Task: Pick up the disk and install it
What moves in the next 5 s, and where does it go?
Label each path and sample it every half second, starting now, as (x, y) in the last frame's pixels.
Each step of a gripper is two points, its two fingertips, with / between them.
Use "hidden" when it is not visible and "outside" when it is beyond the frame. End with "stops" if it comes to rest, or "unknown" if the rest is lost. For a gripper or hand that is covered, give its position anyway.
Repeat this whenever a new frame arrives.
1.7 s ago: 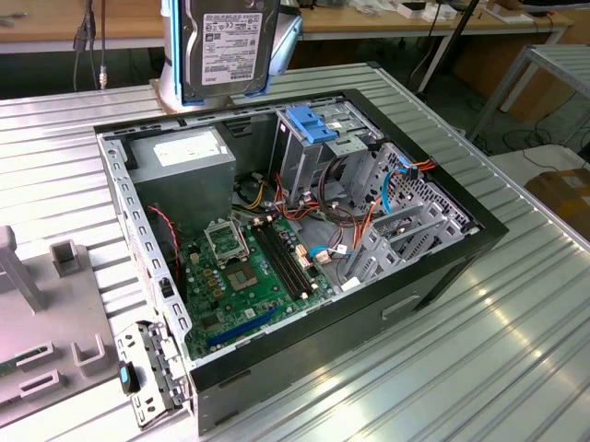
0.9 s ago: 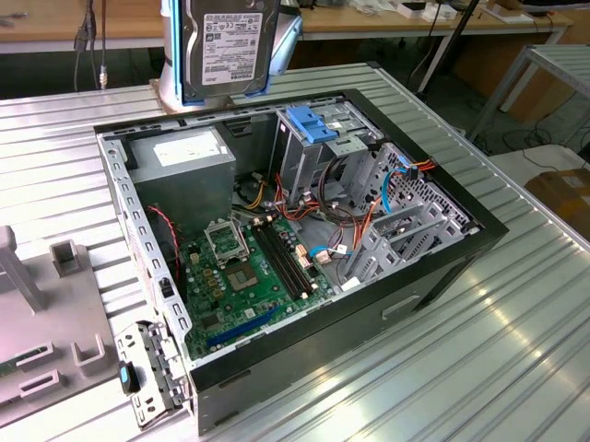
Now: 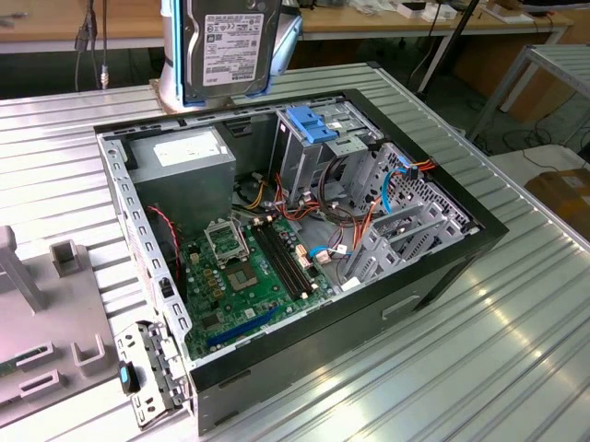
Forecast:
hard disk in blue caddy: (228, 26) (239, 36) (256, 41) (277, 43) (295, 49) (316, 67) (336, 80) (357, 89) (377, 97) (399, 106) (412, 114)
black Robotiq gripper: outside (230, 9)/(228, 1) (244, 12)/(241, 2) (268, 16)/(264, 5) (289, 22)/(284, 10) (314, 42)/(307, 29) (333, 58)/(326, 45) (358, 69)/(349, 56) (383, 77)/(374, 64) (412, 88)/(401, 75) (428, 98)/(417, 85)

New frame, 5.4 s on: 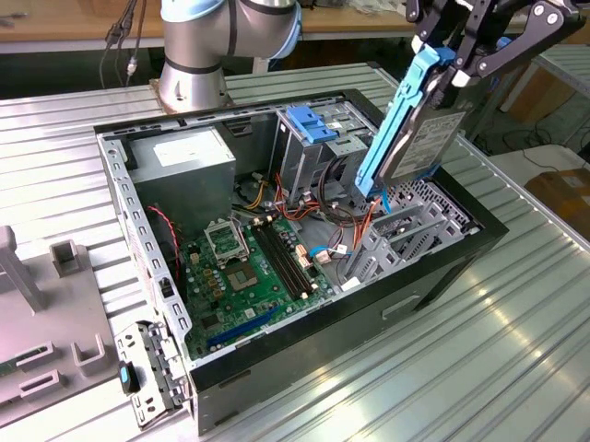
hard disk in blue caddy: (422, 121) (430, 124) (436, 129) (439, 138) (439, 152) (434, 165) (430, 173) (429, 176) (429, 177) (426, 182) (423, 187)
black Robotiq gripper: (441, 107)/(429, 94) (450, 111)/(437, 98) (456, 117)/(444, 104) (460, 127)/(447, 114) (461, 142)/(448, 129) (456, 157)/(443, 144) (451, 165)/(439, 153) (449, 169)/(437, 157) (449, 169)/(437, 157) (446, 175)/(434, 163) (443, 181)/(432, 169)

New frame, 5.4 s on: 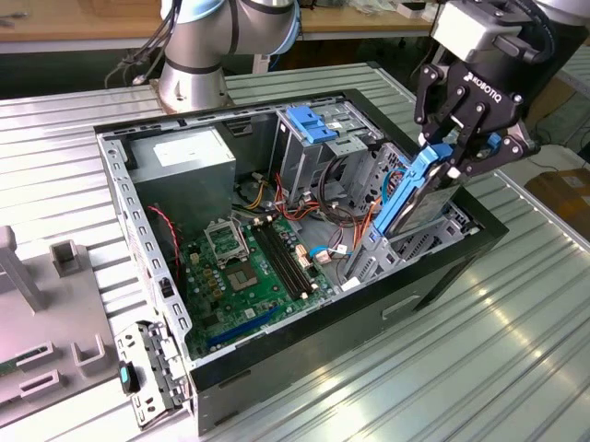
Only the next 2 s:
hard disk in blue caddy: (421, 192) (411, 209) (400, 227) (392, 241) (392, 241)
black Robotiq gripper: (441, 186)/(430, 174) (438, 189)/(423, 174) (435, 192)/(416, 174) (433, 193)/(413, 175) (433, 189)/(424, 180)

